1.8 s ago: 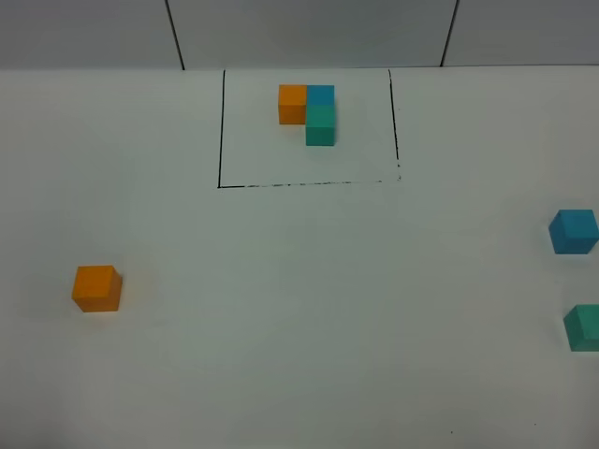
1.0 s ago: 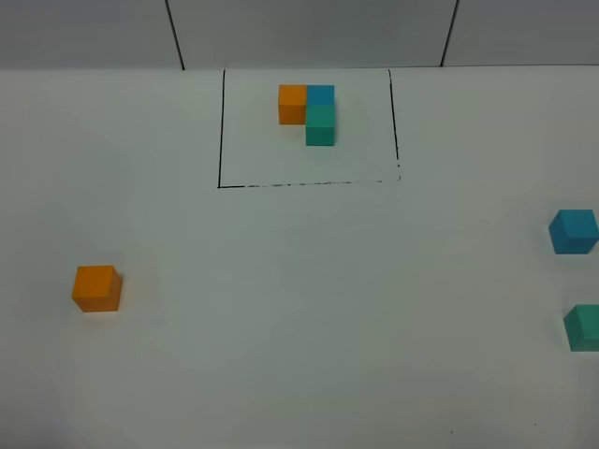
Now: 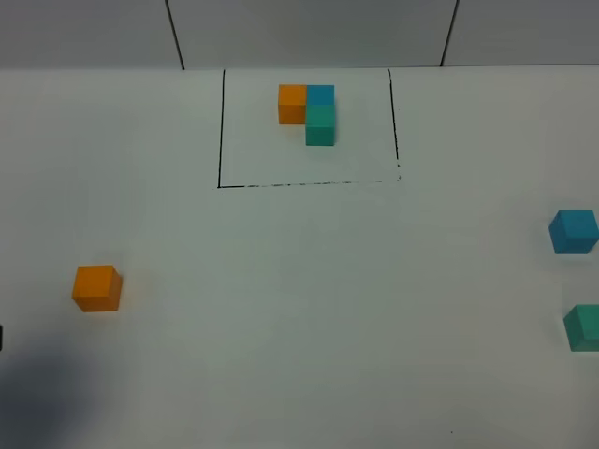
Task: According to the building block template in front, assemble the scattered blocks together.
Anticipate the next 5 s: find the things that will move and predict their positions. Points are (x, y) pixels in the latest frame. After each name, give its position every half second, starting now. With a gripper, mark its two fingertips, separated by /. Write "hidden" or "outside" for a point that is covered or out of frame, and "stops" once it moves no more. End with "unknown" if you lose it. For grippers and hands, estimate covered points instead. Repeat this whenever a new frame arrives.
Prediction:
orange block: (97, 288) (97, 288) (97, 288) (97, 288) (96, 285) (117, 274) (192, 244) (267, 213) (289, 209) (289, 214) (289, 217)
left gripper: outside (78, 292)/(21, 279) (104, 293)/(42, 282) (129, 295)/(62, 284) (119, 292)/(70, 279) (130, 284)/(98, 266) (195, 262)/(179, 234) (260, 240)/(261, 202) (278, 239)/(284, 197) (278, 245)/(285, 202) (279, 248)/(285, 203)

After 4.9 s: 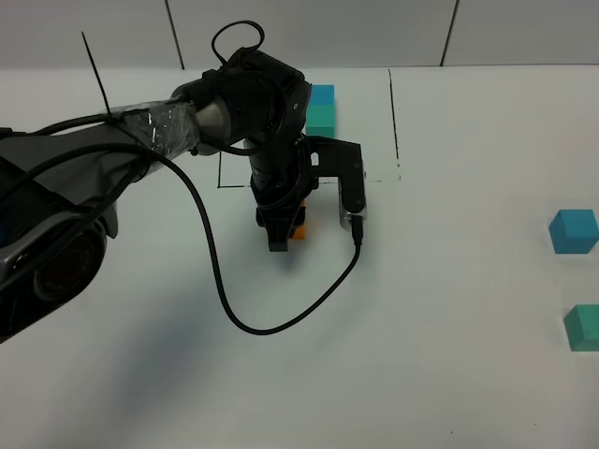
left gripper: (278, 249)/(285, 205) (281, 246)/(285, 199) (287, 224)/(285, 179) (191, 136)/(181, 100) (82, 132)/(64, 96) outside outside outside outside outside outside

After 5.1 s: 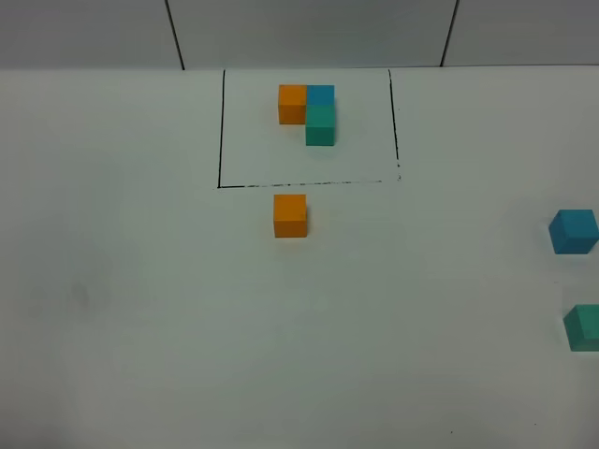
blue block: (574, 231) (574, 231) (574, 231) (574, 231) (574, 231) (574, 231) (574, 231) (519, 215) (452, 202) (395, 208) (342, 214)
right gripper: outside outside (571, 230)/(597, 210) (556, 226)/(597, 204) (544, 228)/(597, 205) (543, 234)/(596, 212) (544, 243)/(596, 221) (502, 236)/(535, 205) (449, 229)/(462, 191) (397, 236)/(401, 196) (349, 241)/(345, 201)

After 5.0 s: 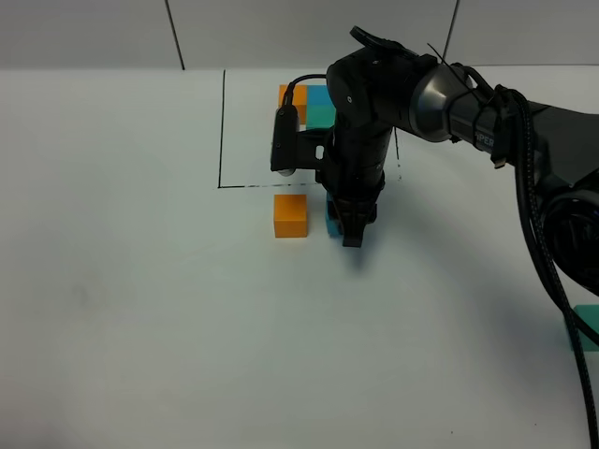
blue block: (343, 214) (335, 216) (333, 216) (331, 216) (324, 216) stops
right gripper: (350, 241)/(345, 201) (341, 243)/(338, 202) (339, 244)/(336, 203) (337, 244)/(333, 203) (332, 246)/(328, 204) (328, 247)/(325, 204) (329, 248)/(325, 200) (360, 239)/(360, 189) (427, 231)/(440, 187) (533, 263)/(566, 232) (570, 317)/(597, 307)

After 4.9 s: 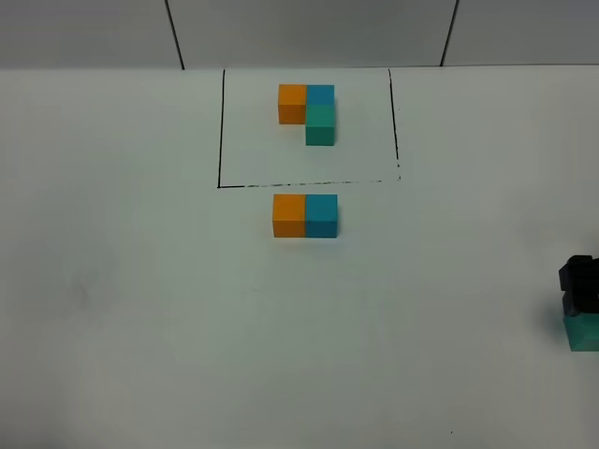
green block: (588, 327) (590, 330) (592, 332) (594, 334) (527, 329) (456, 323) (401, 307) (353, 286) (324, 273) (319, 268) (318, 259)
right gripper: (569, 314)/(597, 305) (572, 324)/(597, 312) (576, 333)/(597, 320) (579, 343)/(597, 327) (508, 339)/(540, 331) (433, 334)/(479, 334) (377, 318)/(427, 317) (329, 296)/(378, 293) (301, 284)/(348, 280) (295, 281)/(341, 277) (296, 273)/(341, 270)

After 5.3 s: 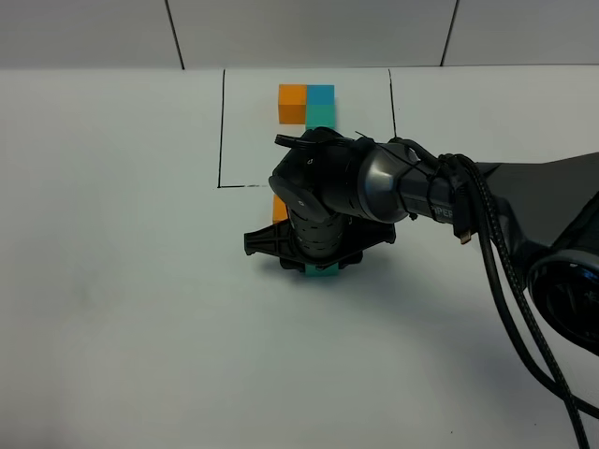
green block: (321, 254) (320, 252) (319, 251) (318, 248) (318, 246) (319, 245) stops
right gripper: (299, 268)/(344, 265) (298, 267)/(342, 263) (297, 265)/(341, 261) (296, 263)/(341, 260) (297, 261)/(341, 257) (297, 261)/(341, 258) (299, 258)/(343, 254) (293, 257)/(351, 253) (288, 256)/(359, 251) (283, 255)/(368, 249) (266, 252)/(375, 242)

